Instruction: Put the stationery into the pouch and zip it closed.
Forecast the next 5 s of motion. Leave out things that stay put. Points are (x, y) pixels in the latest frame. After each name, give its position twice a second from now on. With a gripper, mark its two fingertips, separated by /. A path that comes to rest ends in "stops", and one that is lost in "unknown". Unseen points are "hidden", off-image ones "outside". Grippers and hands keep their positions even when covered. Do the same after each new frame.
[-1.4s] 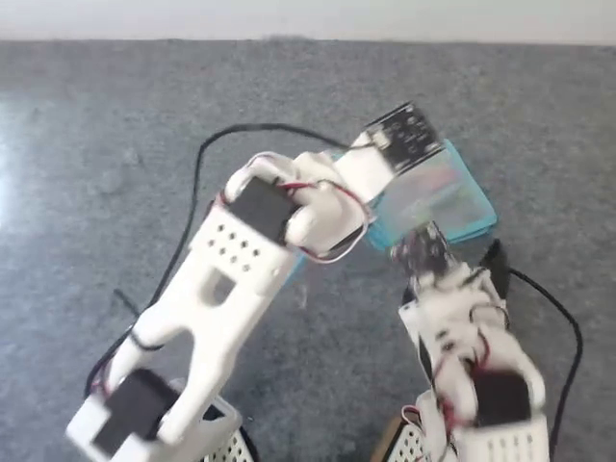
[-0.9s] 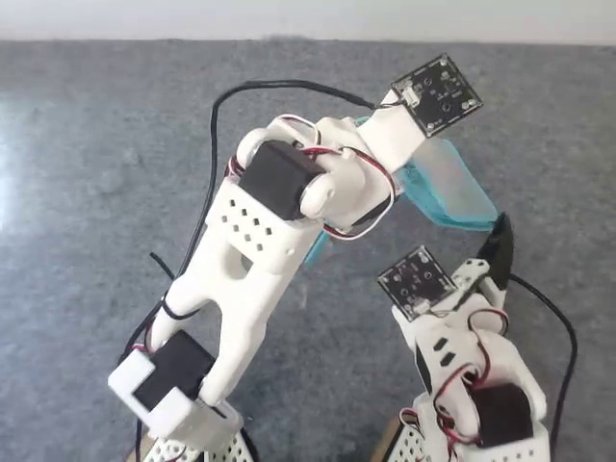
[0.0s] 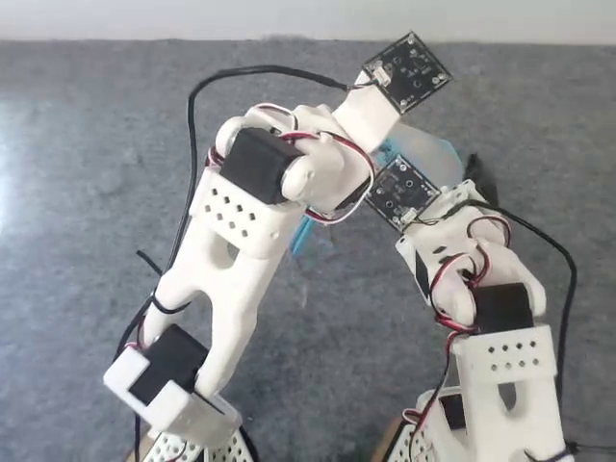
translucent zip pouch with blue trim: (405, 174) (402, 173) (398, 190) (376, 198) (354, 206) (352, 219) (353, 225) stops
green and white glue stick: hidden hidden hidden (422, 202) (418, 204) (411, 207) stops
pink highlighter: hidden hidden hidden (393, 205) (387, 207) (380, 212) stops
light blue pen: hidden hidden hidden (379, 234) (375, 236) (368, 239) stops
left gripper: (346, 156)/(350, 159) (343, 153)/(346, 156) (321, 152)/(325, 155) (297, 145)/(300, 148) (271, 146)/(291, 153) (233, 141)/(281, 148) (217, 179)/(276, 183) (221, 244)/(278, 243) (219, 271)/(273, 274) (225, 295)/(271, 305) (225, 295)/(271, 305)
right gripper: (414, 198)/(475, 152) (423, 195)/(435, 188) (422, 224)/(430, 219) (409, 246)/(417, 241) (396, 246)/(437, 220) (398, 248)/(451, 219) (427, 262)/(455, 249) (460, 276)/(465, 275) (456, 292)/(462, 291) (450, 304)/(456, 303) (449, 305)/(455, 304)

